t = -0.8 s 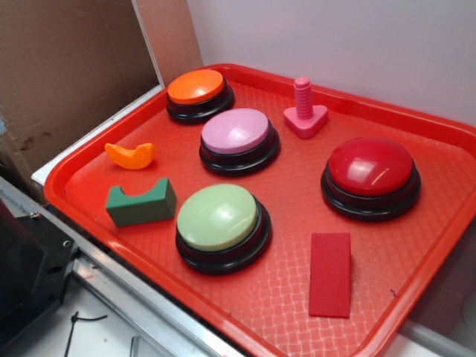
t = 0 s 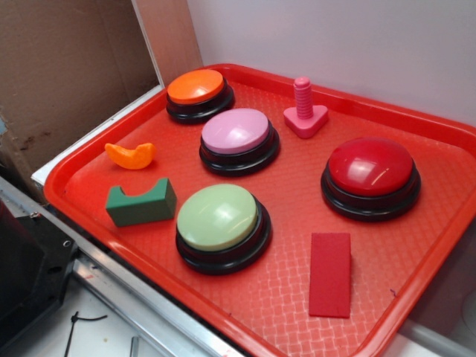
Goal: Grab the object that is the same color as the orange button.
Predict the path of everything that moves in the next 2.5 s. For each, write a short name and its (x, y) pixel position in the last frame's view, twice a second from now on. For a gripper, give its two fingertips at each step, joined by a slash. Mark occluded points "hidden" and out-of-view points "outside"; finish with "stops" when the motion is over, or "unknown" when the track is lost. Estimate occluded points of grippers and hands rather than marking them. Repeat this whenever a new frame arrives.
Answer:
robot's right gripper: outside outside/(84, 9) (114, 75)/(89, 101) (129, 127)/(104, 152) (130, 154)/(113, 179) (129, 162)/(120, 177)

